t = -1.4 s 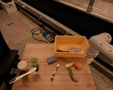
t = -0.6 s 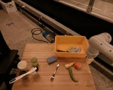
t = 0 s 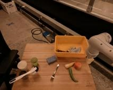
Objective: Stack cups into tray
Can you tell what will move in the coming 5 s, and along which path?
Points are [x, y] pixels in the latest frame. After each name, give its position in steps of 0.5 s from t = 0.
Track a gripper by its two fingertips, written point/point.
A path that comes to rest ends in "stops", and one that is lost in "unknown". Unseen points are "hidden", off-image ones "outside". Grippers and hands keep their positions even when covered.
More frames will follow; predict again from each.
robot's right gripper: [88, 64]/[85, 54] [88, 64]/[85, 54] [86, 63]/[83, 53] [74, 63]/[69, 53] [73, 63]/[66, 54] [71, 61]/[64, 52] [59, 59]/[51, 52] [51, 59]/[43, 52] [51, 60]/[42, 54] [44, 63]/[35, 58] [42, 64]/[33, 59]

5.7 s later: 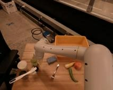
small green cup: [35, 62] [35, 62] [36, 61] [31, 57] [26, 52] [21, 55] [21, 60] [21, 61] [22, 65] [23, 66] [23, 66]
robot's right gripper: [41, 65]/[32, 60] [41, 65]/[34, 60] [38, 63]/[37, 62] [37, 59]/[36, 59] [31, 55]/[31, 54] [26, 57]/[25, 57] [27, 64]/[22, 62] [30, 66]/[20, 62] [31, 66]/[21, 62] [31, 67]/[21, 63] [31, 67]/[21, 63]

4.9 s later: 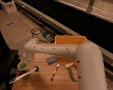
small green cup: [23, 66] [22, 66] [23, 64] [30, 56] [38, 48] [44, 44] [49, 40] [57, 38] [66, 37] [69, 37] [69, 38]
white paper cup: [22, 66] [22, 66] [23, 64] [30, 56] [39, 49] [44, 45] [49, 41] [57, 38] [67, 37] [69, 38] [69, 39]
robot's right gripper: [31, 67]/[21, 63] [30, 69]/[22, 65] [27, 67]/[25, 66] [33, 60]/[31, 59] [45, 50]/[43, 49] [52, 44]/[51, 43] [53, 44]/[51, 43] [60, 42]/[59, 41] [70, 41]/[69, 40] [72, 41]/[71, 40] [71, 42]/[70, 41]

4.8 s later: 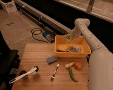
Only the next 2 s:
small green cup: [69, 37] [68, 39] [67, 40] [68, 42] [68, 42]
white paper cup: [69, 38] [68, 40] [67, 41] [68, 43] [68, 43]
robot's right gripper: [71, 42]/[71, 40] [69, 43]/[69, 42] [70, 47]/[66, 42] [71, 49]/[65, 41] [72, 47]/[66, 39]

